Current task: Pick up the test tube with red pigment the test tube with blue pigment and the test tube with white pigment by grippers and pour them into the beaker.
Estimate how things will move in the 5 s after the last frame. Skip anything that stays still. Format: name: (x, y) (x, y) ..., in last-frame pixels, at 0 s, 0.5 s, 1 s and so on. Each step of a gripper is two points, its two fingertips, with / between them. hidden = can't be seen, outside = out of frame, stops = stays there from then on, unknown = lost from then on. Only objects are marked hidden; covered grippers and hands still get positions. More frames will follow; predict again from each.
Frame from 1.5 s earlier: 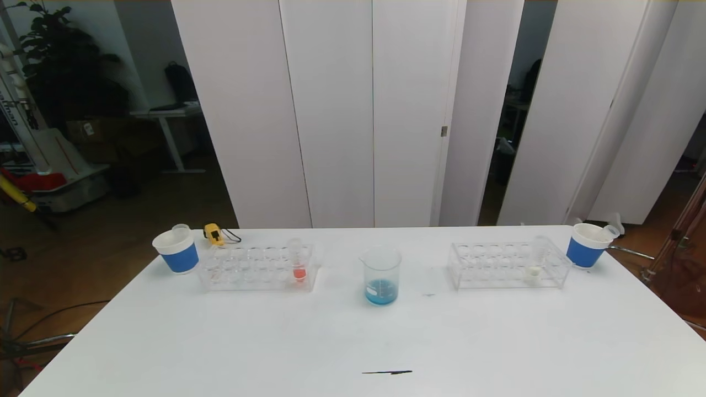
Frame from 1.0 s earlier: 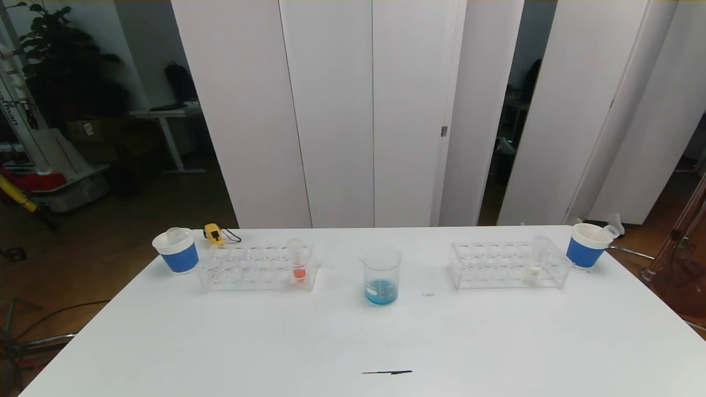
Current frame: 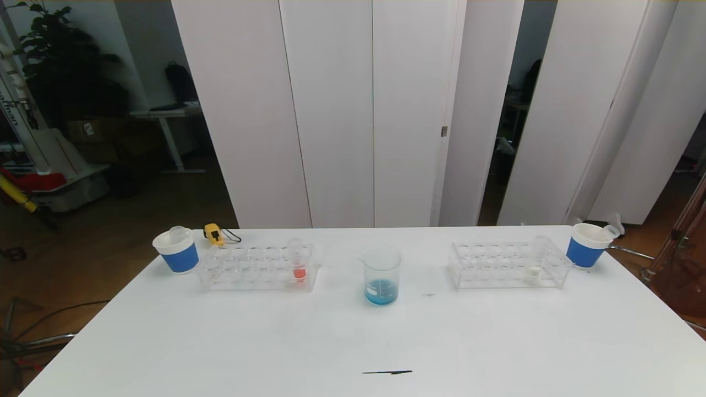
robot's left gripper: outside outside/(58, 260) (128, 230)/(197, 237) (205, 258)/(261, 266) (238, 272)/(290, 281) (258, 272)/(306, 277) (260, 261)/(307, 262) (264, 256)/(310, 255) (268, 251)/(314, 249) (272, 248)/(316, 245) (272, 247)/(316, 244)

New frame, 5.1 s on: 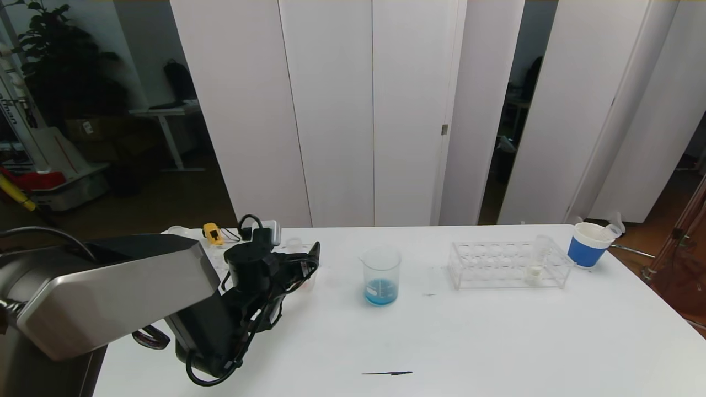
test tube with red pigment: (298, 262) (296, 262) (296, 262) (295, 262) (293, 258) (289, 247) (285, 230) (283, 211) (312, 206) (338, 213) (364, 220)
robot's left gripper: (273, 247)/(316, 244) (285, 244)/(304, 243) (288, 244)/(301, 244) (288, 244)/(301, 243) (287, 240)/(301, 240) (284, 230)/(298, 229) (278, 214)/(293, 215) (278, 186)/(295, 188) (318, 182)/(332, 188) (350, 195)/(361, 205) (375, 202)/(384, 215)

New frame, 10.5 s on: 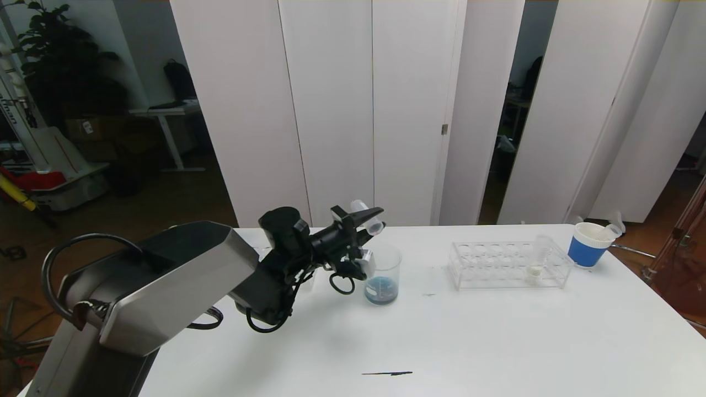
test tube with red pigment: (367, 217) (364, 213) (360, 209) (342, 198) (312, 193) (298, 196) hidden hidden hidden hidden (156, 224)
robot's left gripper: (381, 209)/(383, 221) (377, 200)/(381, 213) (372, 199)/(378, 213) (349, 182)/(360, 189) (312, 174)/(326, 177) (293, 179)/(308, 179) (275, 177)/(290, 177) (197, 160)/(215, 160) (116, 160)/(136, 159) (115, 192)/(133, 188) (140, 208)/(156, 203)

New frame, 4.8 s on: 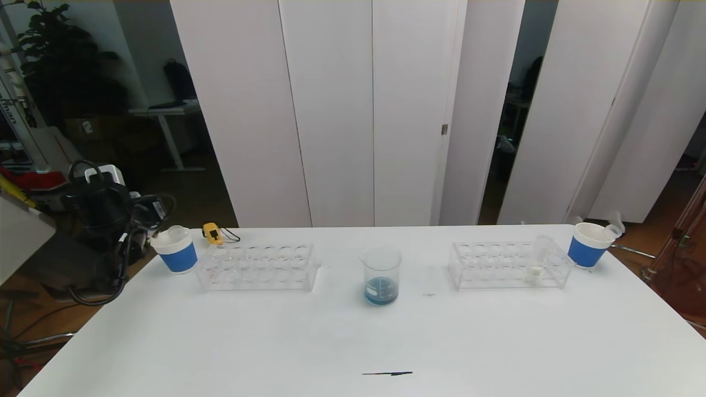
test tube with red pigment: (150, 222) (164, 227) (169, 236) (167, 241) stops
robot's left gripper: (132, 204)/(148, 200) (148, 210)/(163, 205) (156, 219)/(171, 215) (142, 223)/(186, 211) (140, 218)/(188, 205) (137, 201)/(188, 189) (108, 182)/(172, 175) (41, 196)/(132, 194) outside/(21, 273) outside outside

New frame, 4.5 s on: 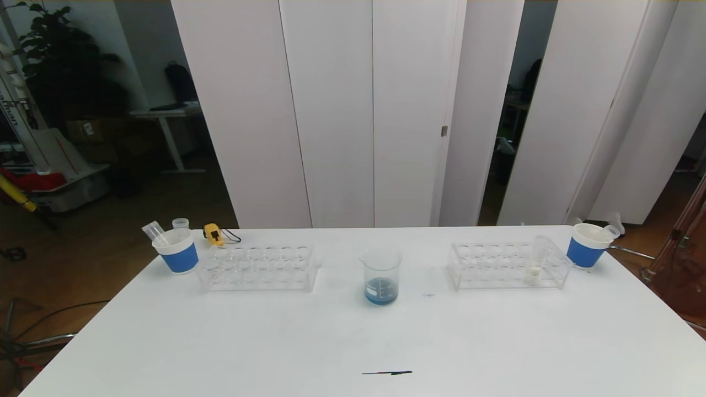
robot's right gripper: outside outside outside outside outside outside outside outside outside outside (617, 169)/(688, 174)

